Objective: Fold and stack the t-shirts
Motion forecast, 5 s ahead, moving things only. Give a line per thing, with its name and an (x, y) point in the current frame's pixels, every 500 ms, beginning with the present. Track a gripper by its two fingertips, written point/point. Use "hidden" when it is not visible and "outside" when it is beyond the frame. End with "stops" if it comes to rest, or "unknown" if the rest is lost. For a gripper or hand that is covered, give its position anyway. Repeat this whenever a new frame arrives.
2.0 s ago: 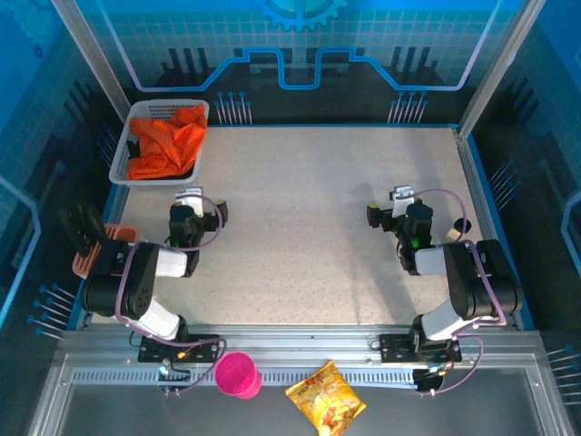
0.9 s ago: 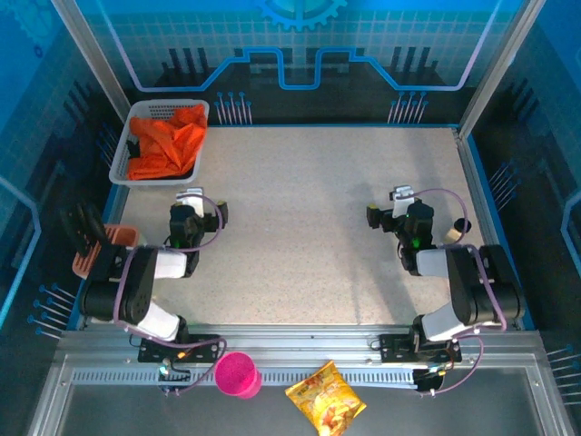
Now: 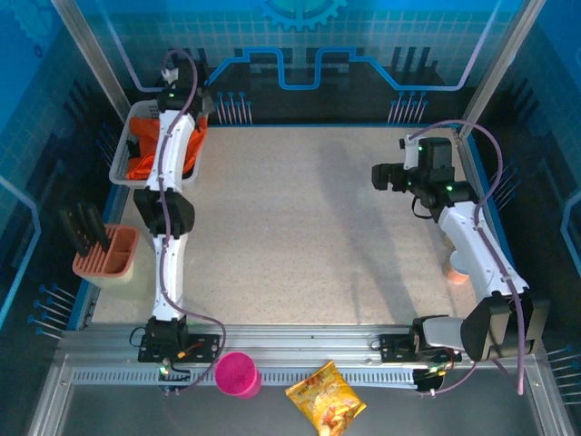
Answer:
orange t-shirt: (165, 144) (165, 144) (165, 144) (165, 144) (165, 143) (164, 142) (172, 140) (236, 156) (270, 181) (305, 207) (333, 225)
robot's left gripper: (171, 114)/(198, 104) (159, 152)/(181, 142) (171, 140)/(171, 140) (142, 146)/(168, 132) (149, 157)/(165, 148) (156, 143)/(157, 143) (172, 103)/(172, 103) (267, 123)/(267, 123) (292, 174)/(312, 177) (270, 196)/(302, 200) (303, 233)/(303, 233)
robot's right gripper: (378, 172)/(411, 170) (370, 181)/(402, 178) (359, 183)/(389, 178) (359, 182)/(390, 176) (357, 184)/(388, 177) (350, 186)/(381, 178) (353, 183)/(384, 174) (355, 180)/(387, 172) (367, 178)/(400, 173) (358, 202)/(379, 201) (363, 216)/(363, 216)

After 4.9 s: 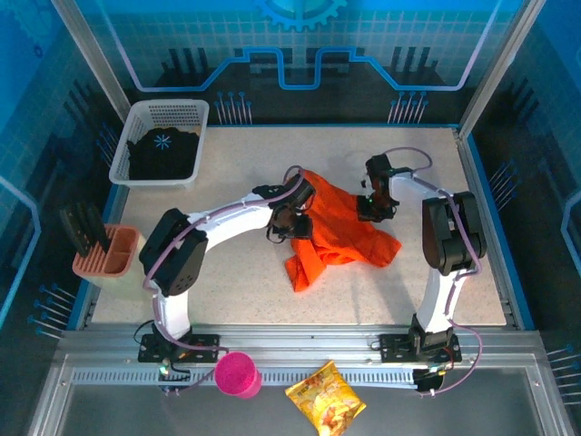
orange t-shirt: (332, 227) (335, 214) (337, 202) (340, 192) (340, 192) (340, 192) (340, 192) (338, 193) (330, 201) (320, 218) (320, 222)
robot's left gripper: (294, 234)/(305, 235) (284, 212)/(284, 212) (253, 191)/(265, 193) (252, 195)/(281, 198) (294, 222)/(323, 223) (312, 223)/(342, 222) (314, 218)/(317, 217) (310, 198)/(310, 198) (297, 189)/(297, 189) (277, 192)/(277, 192) (251, 201)/(285, 204)
robot's right gripper: (362, 220)/(365, 221) (384, 164)/(384, 164) (386, 160)/(388, 160) (383, 177)/(403, 177) (368, 205)/(385, 205) (371, 211)/(388, 211) (375, 210)/(384, 211) (390, 195)/(391, 195) (353, 228)/(354, 228) (318, 252)/(322, 253) (338, 229)/(355, 231)

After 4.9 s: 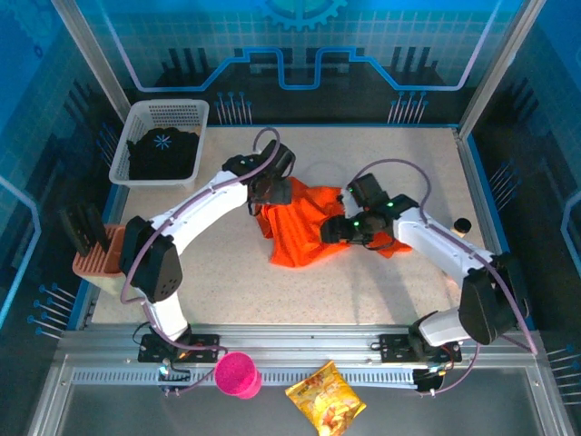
orange t-shirt: (320, 222) (319, 223) (318, 224) (319, 222) (317, 214) (308, 205) (299, 196) (295, 193) stops
robot's left gripper: (251, 194)/(281, 196) (248, 257)/(274, 259) (266, 278)/(289, 275) (279, 269)/(282, 268) (291, 185)/(292, 185) (263, 138)/(263, 138) (257, 129)/(257, 129) (258, 132)/(258, 132) stops
robot's right gripper: (323, 238)/(341, 239) (363, 222)/(380, 225) (366, 227)/(382, 230) (371, 227)/(388, 231) (373, 235)/(391, 239) (360, 229)/(377, 228) (349, 242)/(368, 232) (337, 244)/(351, 222) (336, 236)/(347, 209) (335, 242)/(341, 218) (342, 208)/(342, 207)

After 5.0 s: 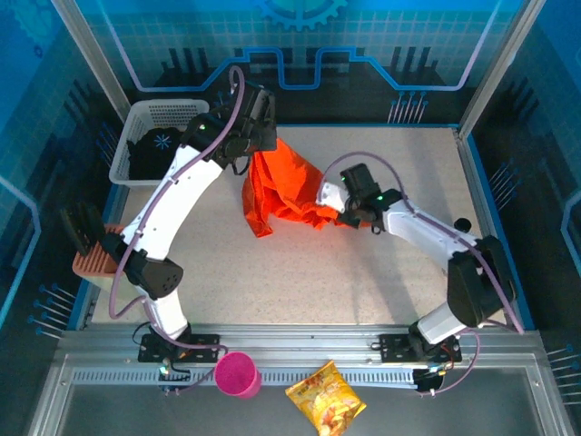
orange t-shirt: (296, 190) (321, 154) (313, 126) (318, 173) (315, 197) (314, 201) (314, 201) (314, 194) stops
robot's left gripper: (260, 134)/(260, 134) (240, 105)/(241, 105) (242, 74)/(243, 74) (251, 184)/(252, 184) (228, 215)/(231, 215) (204, 213)/(232, 207) (256, 189)/(256, 189) (252, 183)/(252, 183) (241, 180)/(241, 179) (264, 174)/(268, 174) (266, 214)/(266, 214)
robot's right gripper: (343, 207)/(343, 206) (401, 99)/(402, 99) (410, 74)/(411, 74) (360, 214)/(361, 213) (340, 257)/(346, 254) (334, 244)/(348, 241) (370, 213)/(371, 213) (374, 203)/(374, 203) (362, 196)/(363, 196) (376, 211)/(389, 216) (371, 232)/(371, 232)

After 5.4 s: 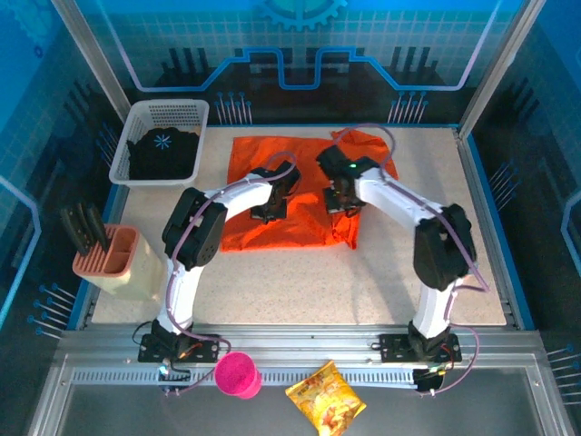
orange t-shirt: (306, 189) (305, 189) (305, 189) (305, 189) (305, 189) (310, 191) (306, 199) (298, 204) (296, 205) (297, 206) (310, 213)
robot's left gripper: (266, 217)/(266, 217) (266, 217)/(266, 217) (266, 217)/(266, 217) (266, 217)/(266, 217) (266, 217)/(266, 217) (262, 218)/(263, 218) (256, 219)/(256, 219) (236, 221)/(236, 221) (246, 212)/(247, 212) (245, 205)/(245, 205) (248, 217)/(248, 217)
robot's right gripper: (341, 207)/(342, 207) (331, 223)/(348, 219) (350, 237)/(364, 245) (346, 227)/(357, 240) (348, 231)/(349, 231) (382, 223)/(383, 224) (376, 272)/(377, 272) (337, 270)/(351, 270) (365, 234)/(366, 234) (364, 240)/(364, 240) (394, 249)/(395, 249)

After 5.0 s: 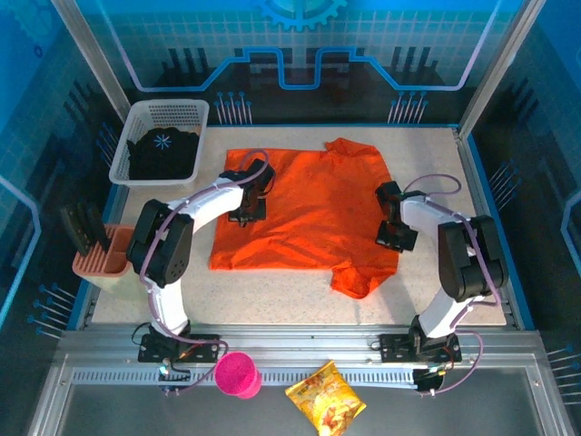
orange t-shirt: (310, 213) (311, 214) (312, 215) (313, 216) (313, 216) (315, 217) (317, 223) (318, 229) stops
robot's left gripper: (248, 217)/(248, 217) (247, 227)/(247, 227) (247, 227)/(248, 227) (246, 228)/(246, 228) (248, 212)/(248, 212) (249, 224)/(249, 223) (253, 232)/(254, 232) (249, 220)/(251, 220) (249, 193)/(254, 193) (248, 203)/(251, 203) (250, 204)/(253, 204)
robot's right gripper: (395, 249)/(395, 249) (362, 253)/(363, 253) (375, 289)/(376, 289) (389, 299)/(390, 299) (378, 211)/(378, 211) (383, 217)/(384, 217) (393, 228)/(393, 228) (387, 187)/(388, 187) (383, 162)/(386, 162) (354, 152)/(365, 148) (343, 164)/(354, 159)

